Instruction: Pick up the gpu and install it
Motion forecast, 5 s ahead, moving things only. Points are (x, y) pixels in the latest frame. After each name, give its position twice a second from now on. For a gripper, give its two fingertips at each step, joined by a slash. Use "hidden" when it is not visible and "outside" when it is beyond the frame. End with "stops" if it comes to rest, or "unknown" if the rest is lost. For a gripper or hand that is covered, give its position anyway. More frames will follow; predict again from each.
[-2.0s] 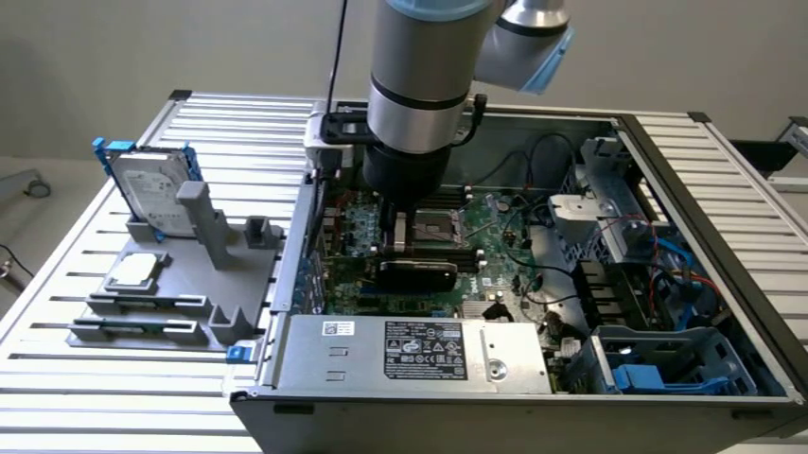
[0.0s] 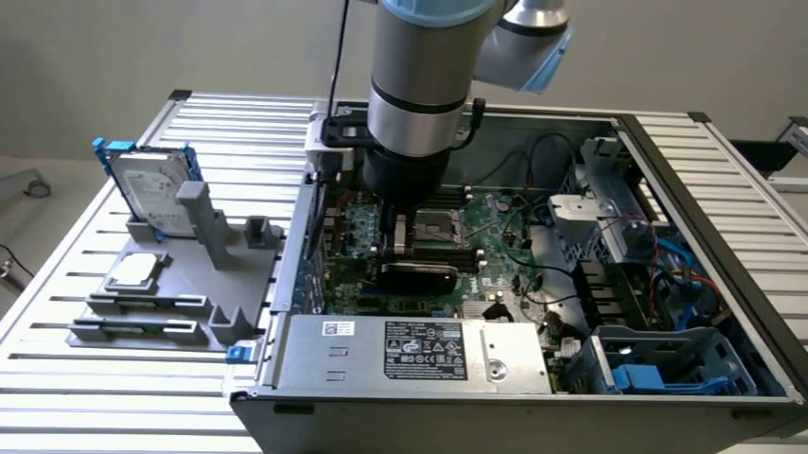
gripper: (387, 257)/(387, 257) (387, 254)/(387, 255) (386, 249)/(386, 250) (378, 248)/(378, 249) (365, 247)/(365, 247) (354, 246)/(354, 247) (351, 247)/(351, 248) (347, 251)/(347, 251) (341, 257)/(341, 257) stops

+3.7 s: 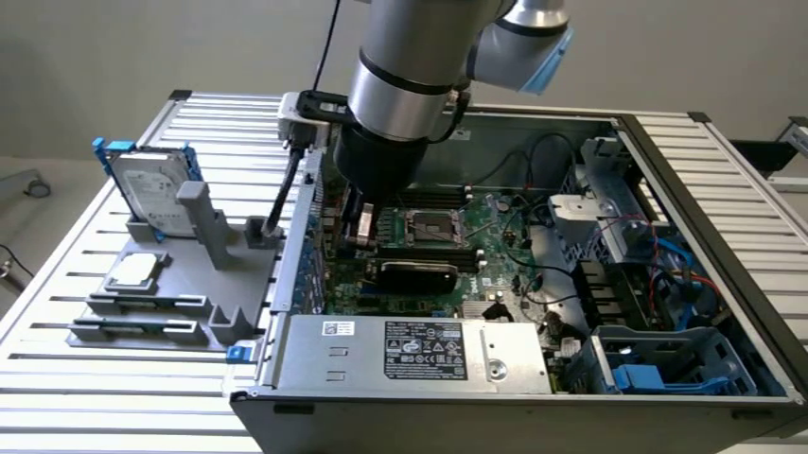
gripper: (345, 254)/(345, 254) (340, 258)/(339, 258) (337, 257)/(337, 257) (336, 254)/(336, 255) (334, 252)/(334, 252) (333, 250)/(333, 251) (330, 248)/(330, 248) stops

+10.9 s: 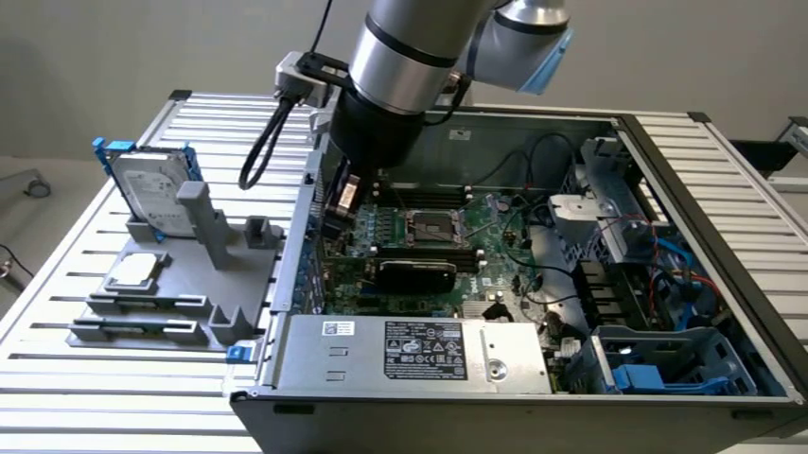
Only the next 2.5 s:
gripper: (330, 233)/(330, 233) (345, 236)/(345, 237) (362, 238)/(362, 239) (380, 240)/(380, 240) (388, 240)/(388, 240) (388, 240)/(388, 240)

